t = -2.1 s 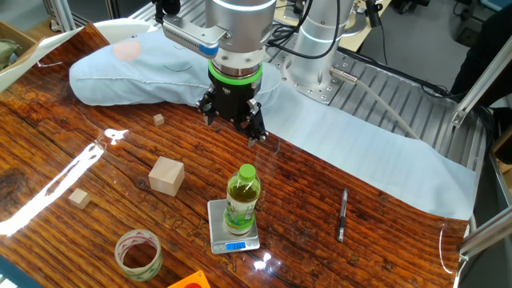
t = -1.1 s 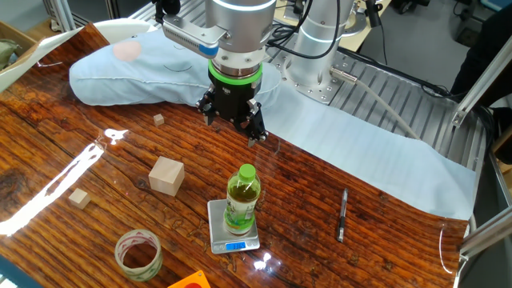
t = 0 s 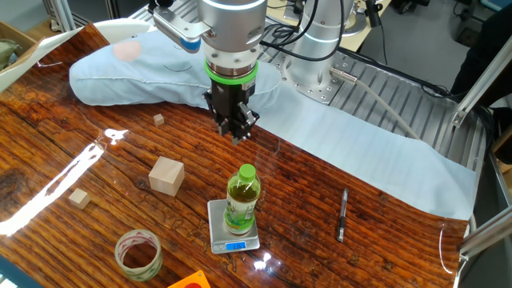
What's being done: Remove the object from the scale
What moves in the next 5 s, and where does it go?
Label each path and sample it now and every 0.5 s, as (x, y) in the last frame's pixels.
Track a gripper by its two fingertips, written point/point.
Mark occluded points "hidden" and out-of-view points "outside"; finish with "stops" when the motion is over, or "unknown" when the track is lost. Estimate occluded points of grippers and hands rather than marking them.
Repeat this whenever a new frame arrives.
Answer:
gripper: (237, 142)/(225, 132) (231, 137)/(231, 137) (231, 137)/(231, 137) (231, 137)/(231, 137) (231, 137)/(231, 137) (231, 137)/(231, 137) (231, 137)/(231, 137) (232, 135)/(232, 135) (242, 126)/(242, 126) stops

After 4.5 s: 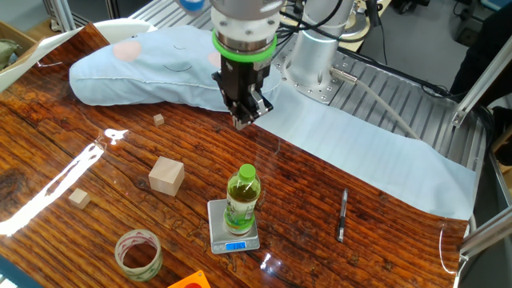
gripper: (240, 123)/(240, 123) (243, 125)/(243, 125) (247, 134)/(247, 133) (254, 145)/(249, 137) (252, 154)/(247, 147) (251, 161)/(246, 153) (253, 162)/(245, 148) (257, 160)/(248, 144) (260, 164)/(246, 140) (259, 163)/(248, 142) (256, 155)/(253, 150)

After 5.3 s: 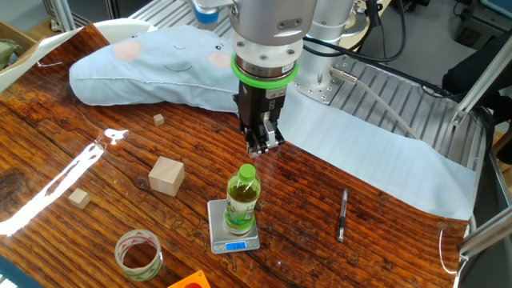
gripper: (255, 153)/(254, 152) (257, 159)/(253, 151) (258, 167)/(251, 151) (249, 171)/(242, 155) (249, 174)/(241, 158) (249, 174)/(241, 159) (247, 171)/(243, 163) (247, 171)/(243, 163) (247, 171)/(243, 163) (246, 169)/(243, 165) (244, 166)/(244, 166)

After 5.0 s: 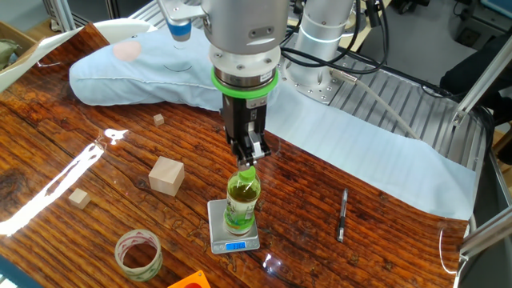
gripper: (244, 166)/(244, 166) (244, 167)/(244, 167) (244, 166)/(244, 166) (245, 166)/(245, 166) (246, 167)/(246, 167) (248, 167)/(248, 167) (247, 173)/(247, 173) (249, 174)/(245, 167) (251, 175)/(246, 166) (257, 176)/(249, 160) (251, 177)/(244, 161)

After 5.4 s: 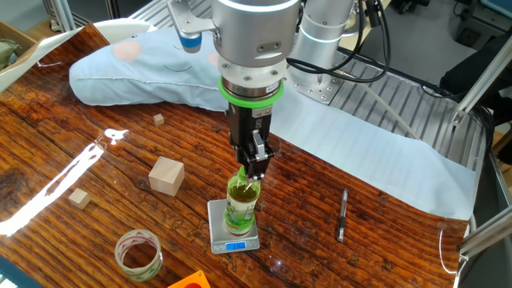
green tea bottle: (242, 202) (242, 202) (242, 202) (242, 202) (242, 202) (242, 202) (243, 200) (242, 193) (240, 178) (239, 167) (235, 157)
gripper: (252, 179)/(244, 162) (252, 180)/(244, 164) (253, 181)/(245, 165) (252, 184)/(244, 168) (251, 182)/(244, 168) (250, 180)/(244, 169) (250, 180)/(244, 169) (249, 171)/(243, 161) (248, 152)/(240, 143) (243, 135)/(235, 127) (238, 123)/(229, 115)

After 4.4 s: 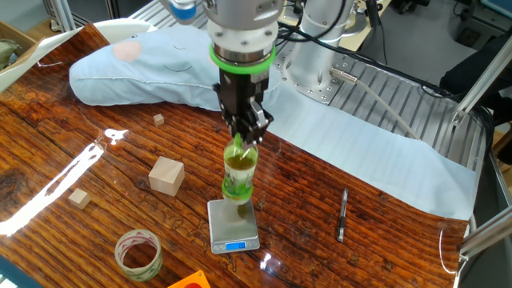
green tea bottle: (239, 169) (236, 159) (233, 150) (246, 146) (263, 142) (276, 145) (288, 149) (288, 153) stops
gripper: (247, 146)/(239, 136) (240, 127)/(231, 119) (238, 124)/(229, 116) (248, 122)/(239, 114) (270, 114)/(262, 106) (291, 108)/(283, 100) (299, 119)/(291, 111) (301, 127)/(294, 120) (301, 128)/(294, 121) (302, 129)/(295, 122) (304, 133)/(293, 121)

